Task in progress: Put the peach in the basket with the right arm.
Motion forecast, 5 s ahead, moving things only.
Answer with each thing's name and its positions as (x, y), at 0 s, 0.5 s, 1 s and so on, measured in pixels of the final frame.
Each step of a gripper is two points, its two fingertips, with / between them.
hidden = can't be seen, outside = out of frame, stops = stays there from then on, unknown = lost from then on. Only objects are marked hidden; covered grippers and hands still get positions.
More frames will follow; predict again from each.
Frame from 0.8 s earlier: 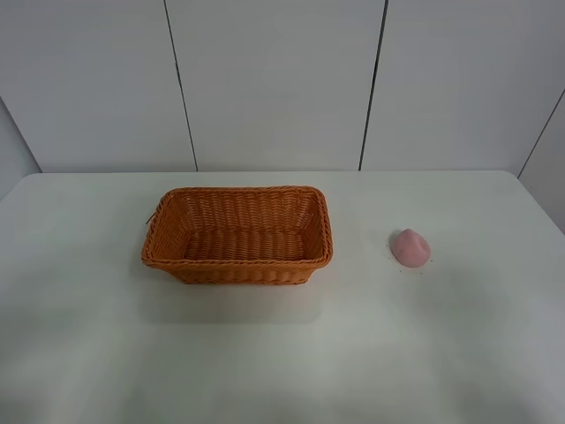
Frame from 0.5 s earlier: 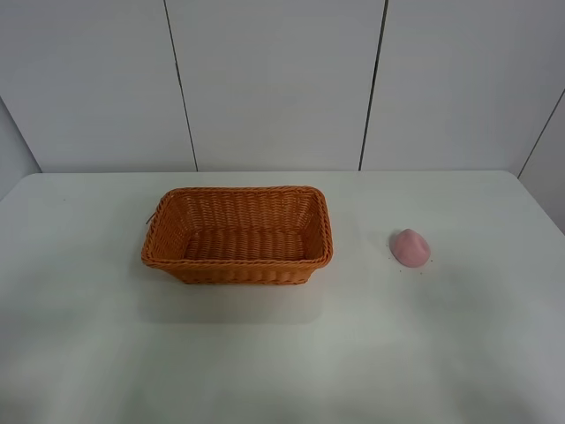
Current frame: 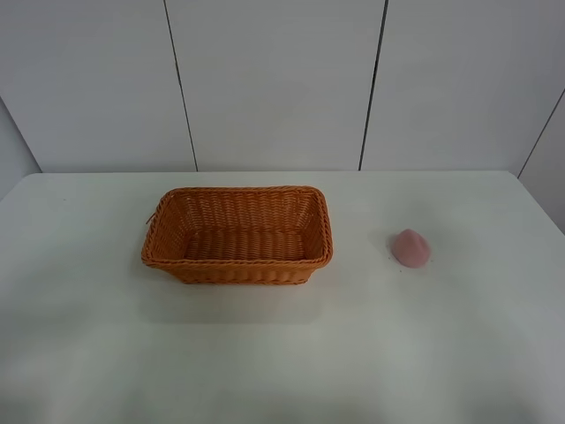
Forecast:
pink peach: (411, 248) (411, 248) (411, 248) (411, 248) (411, 248) (412, 249) (420, 199) (429, 147) (362, 174) (293, 204) (259, 230)
black robot gripper: outside outside (398, 213)/(448, 208) (395, 227)/(443, 222) (387, 248)/(434, 244) (390, 254)/(430, 250) (407, 204)/(435, 197) (424, 151)/(441, 141) (358, 177)/(372, 167) (289, 206)/(299, 196) (248, 233)/(271, 219)

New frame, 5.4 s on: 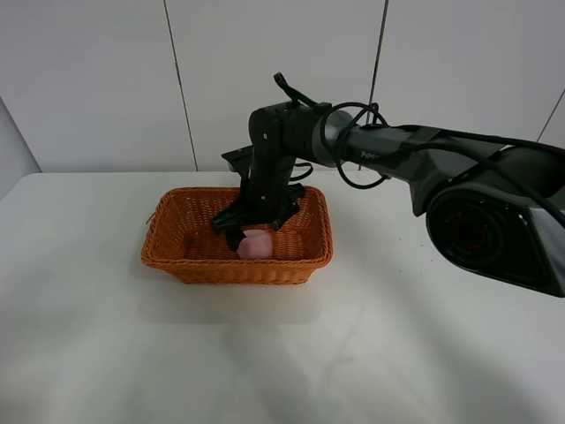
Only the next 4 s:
black robot gripper: (234, 250)/(275, 231) (214, 164)/(265, 147) (277, 146)/(326, 135) (336, 148)/(387, 141) (391, 177)/(450, 171) (445, 205)/(513, 200) (478, 222)/(551, 218) outside outside

